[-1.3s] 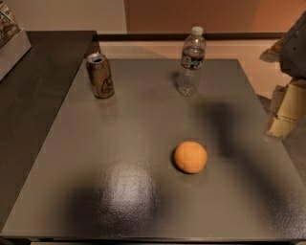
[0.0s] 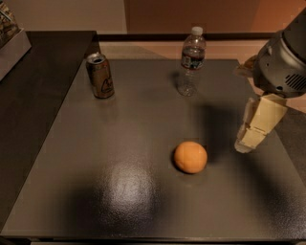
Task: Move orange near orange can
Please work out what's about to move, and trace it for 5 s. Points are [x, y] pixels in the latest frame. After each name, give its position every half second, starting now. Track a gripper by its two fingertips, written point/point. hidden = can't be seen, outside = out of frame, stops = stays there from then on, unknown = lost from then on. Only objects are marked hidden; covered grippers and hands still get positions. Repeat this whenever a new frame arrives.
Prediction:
orange: [190, 157] [190, 157] [190, 157] [190, 157] [190, 157] [190, 157] [190, 156] [185, 138] [174, 111] [156, 94] [141, 90]
robot gripper: [241, 149]/[235, 71] [223, 165]/[215, 82] [206, 178]/[199, 93] [203, 188]/[194, 103] [198, 191]/[188, 115] [190, 184]/[182, 130] [184, 171]/[180, 139] [179, 153]/[175, 122] [167, 123]/[166, 97] [149, 104]/[151, 82] [134, 99]/[137, 78]

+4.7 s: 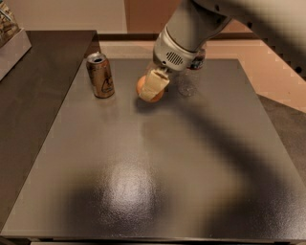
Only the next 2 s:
orange: [150, 89] [136, 91] [127, 93] [126, 95] [124, 98]
robot gripper: [143, 98]/[146, 77] [129, 100]/[133, 79] [120, 102]/[124, 81] [119, 103]/[123, 82] [118, 106]/[122, 82]

